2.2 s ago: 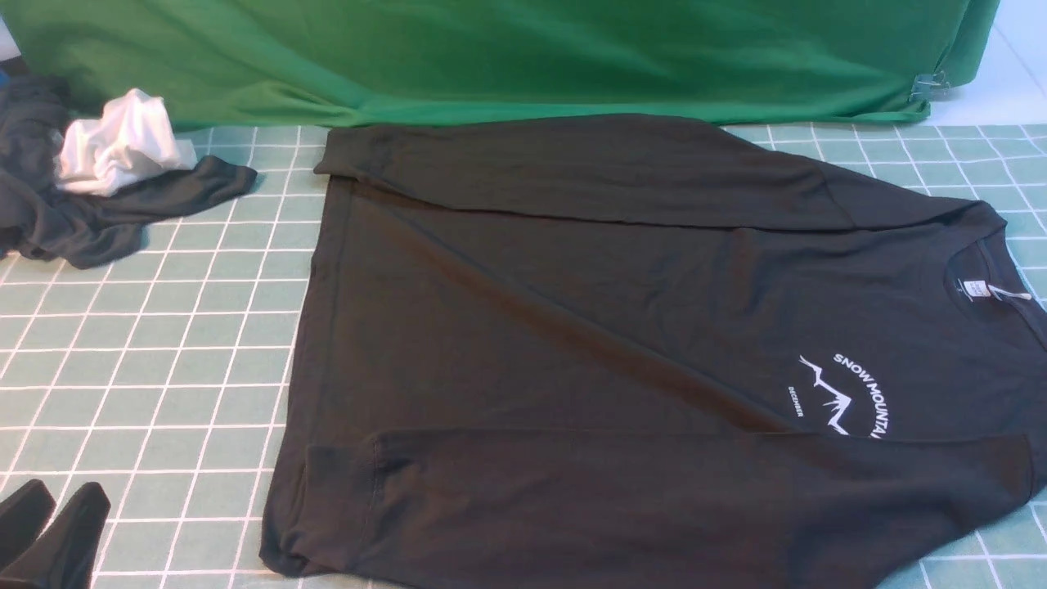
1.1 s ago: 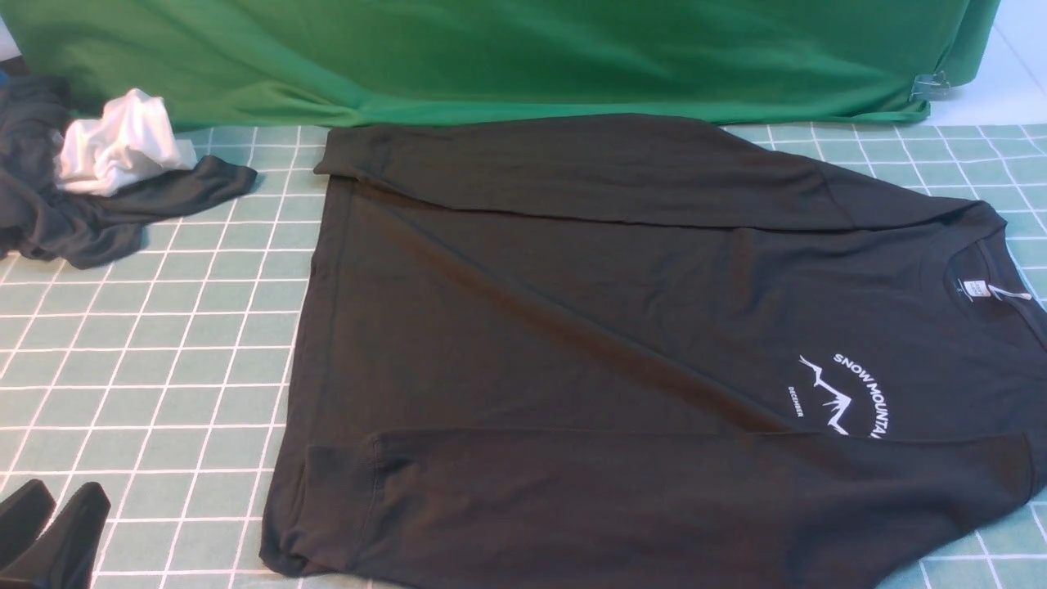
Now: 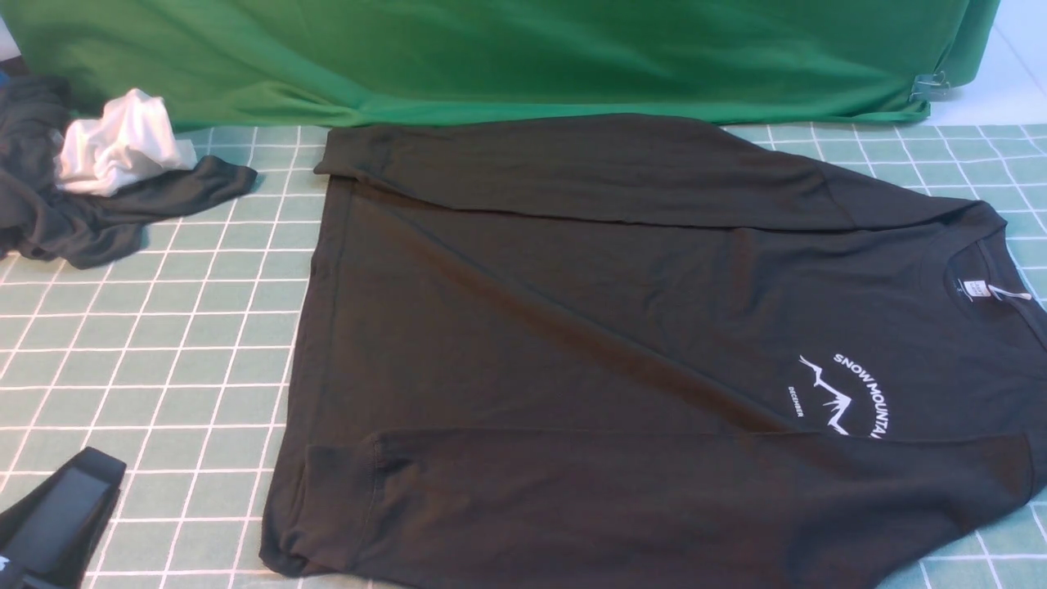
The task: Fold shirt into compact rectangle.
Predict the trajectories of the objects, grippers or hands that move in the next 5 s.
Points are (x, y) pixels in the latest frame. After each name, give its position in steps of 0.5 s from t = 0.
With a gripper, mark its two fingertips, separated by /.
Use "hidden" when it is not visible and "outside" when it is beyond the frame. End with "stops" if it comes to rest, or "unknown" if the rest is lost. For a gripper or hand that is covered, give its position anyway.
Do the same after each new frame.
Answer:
black long-sleeve shirt: (635, 357) (635, 357) (635, 357) (635, 357) (635, 357) (635, 357) (635, 357) (634, 355) (631, 344) (627, 334) (623, 328)
robot's left gripper: (100, 488)/(104, 468) outside (262, 443)/(263, 443) (290, 480)/(329, 472) (290, 443)/(340, 444) (294, 454)/(344, 450) (310, 473)/(345, 470) (332, 444)/(334, 444) (347, 236)/(349, 236) (362, 239)/(363, 239) (364, 213)/(366, 213)

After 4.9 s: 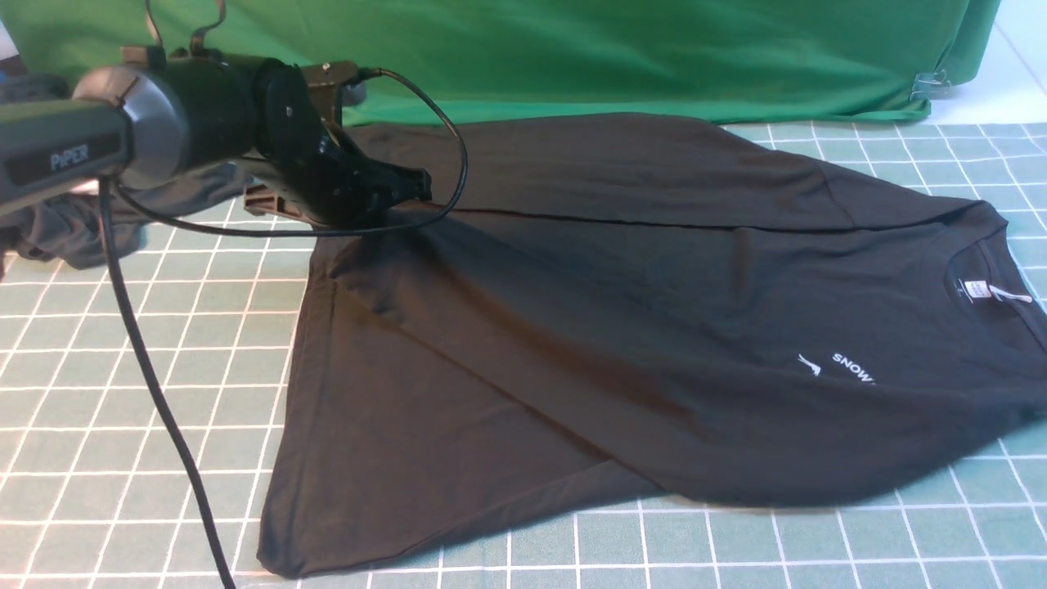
robot's left gripper: (373, 224)/(375, 224) (345, 200)/(362, 198) (309, 145)/(350, 125) (359, 194)/(392, 170) (357, 165)/(388, 142) (359, 193)/(386, 167) (374, 179)/(375, 178) (357, 78)/(358, 77) (354, 267)/(355, 267) (326, 371)/(356, 364) (290, 293)/(364, 283)

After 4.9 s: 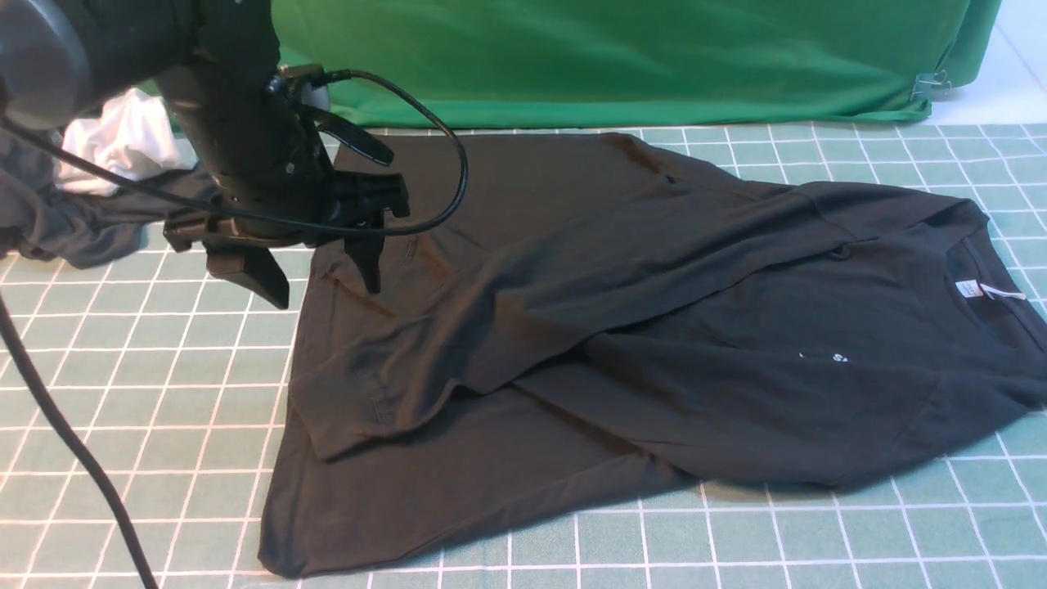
robot's left gripper: (292, 294)/(366, 283) (289, 393)/(298, 392) (248, 578)/(265, 576) (265, 554)/(318, 541) (266, 558)/(309, 548) (265, 560)/(314, 546) (271, 572)/(275, 571) (242, 540)/(245, 540) (233, 537)/(236, 537) stops
robot's right gripper: outside outside outside outside outside outside outside (839, 487)/(875, 440) (792, 529)/(813, 479) (776, 505)/(794, 455) (780, 493)/(800, 445)

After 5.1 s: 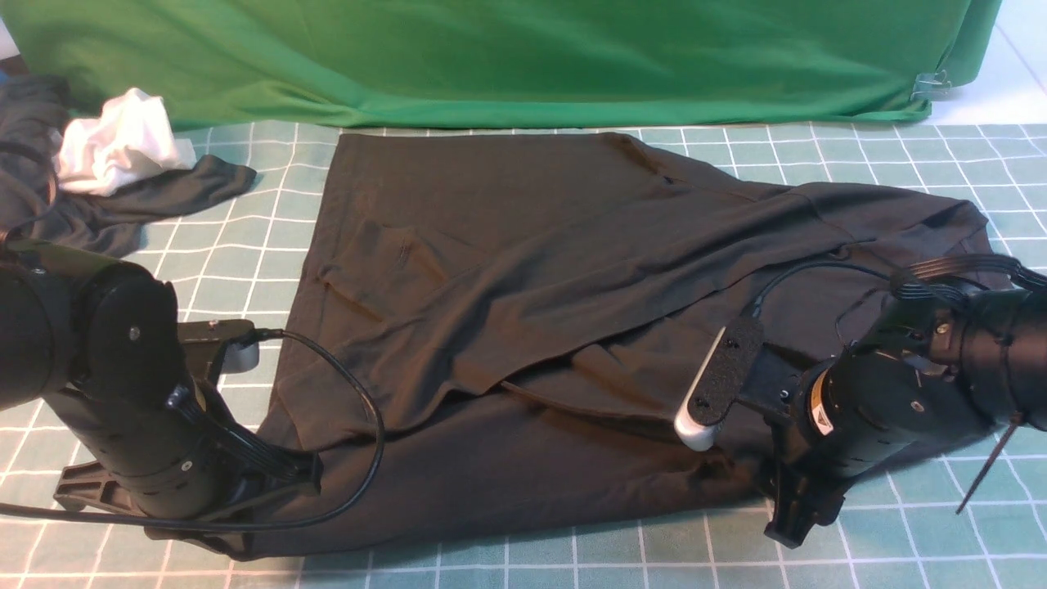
black long-sleeve shirt: (612, 342) (621, 362) (645, 414) (648, 400) (651, 362) (651, 354) (651, 346) (650, 338) (650, 329) (650, 321) (649, 313)
robot's left gripper: (233, 538)/(235, 538) (223, 539)/(225, 539) outside (272, 468)/(275, 467) (323, 301)/(325, 300) (344, 216)/(345, 215) (357, 196)/(359, 195) (329, 130)/(330, 129) (308, 134)/(341, 119) (272, 42)/(319, 27) (295, 47)/(332, 34)
robot's right gripper: (776, 495)/(796, 447) (806, 490)/(808, 485) outside (865, 502)/(869, 498) (822, 350)/(826, 348) (797, 263)/(803, 261) (767, 228)/(778, 223) (757, 157)/(761, 155) (735, 166)/(774, 146) (999, 69)/(1002, 68) (1042, 291)/outside

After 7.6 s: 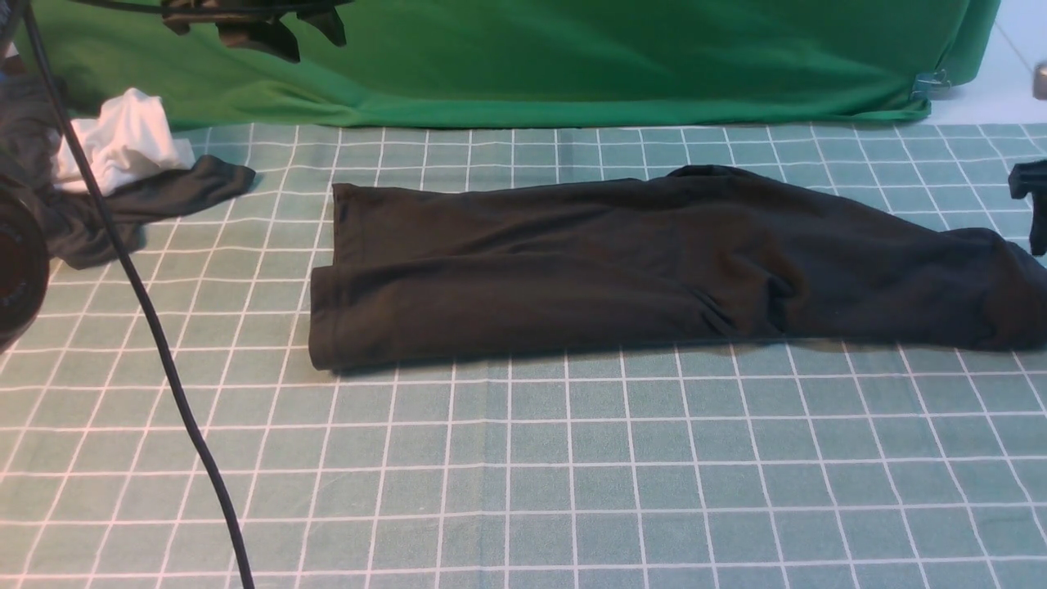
black long-sleeve shirt: (648, 270) (655, 272) (663, 273) (667, 274) (671, 275) (677, 285) (683, 295) (688, 322) (693, 350) (698, 378) (703, 406)
robot's left gripper: (302, 52)/(339, 40) (310, 81)/(346, 69) (321, 140)/(337, 134) (298, 361)/(349, 342) (359, 352)/(378, 344) (332, 408)/(333, 407) (325, 313)/(341, 308) (364, 344)/(410, 328) (395, 345)/(398, 344) (332, 504)/(334, 503) (380, 560)/(417, 555)
robot's right gripper: (1043, 248)/outside (970, 300)/(1032, 309) (1038, 303)/(1044, 304) outside outside outside outside outside outside outside outside

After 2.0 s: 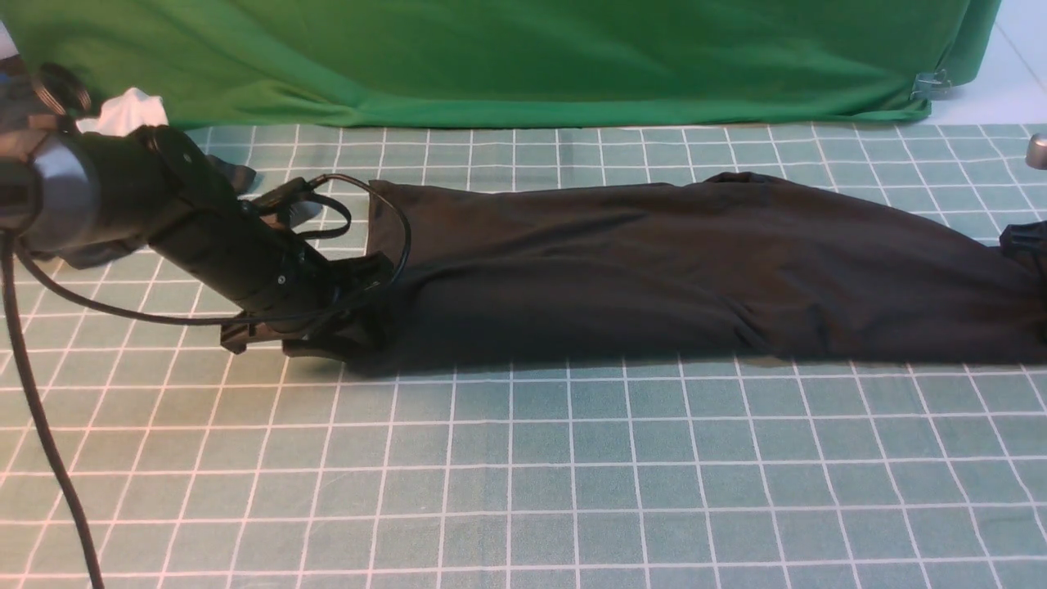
black long-sleeve shirt: (671, 275) (677, 285) (683, 295) (688, 322) (693, 350) (698, 378) (703, 406) (708, 434) (712, 462) stops
robot's left gripper: (359, 352)/(378, 344) (332, 408)/(333, 407) (325, 313)/(341, 308) (364, 344)/(410, 328) (395, 345)/(398, 344) (332, 504)/(334, 503) (380, 560)/(417, 555) (395, 386)/(449, 377) (407, 360)/(427, 359) (416, 362)/(423, 362) (387, 296)/(388, 296)

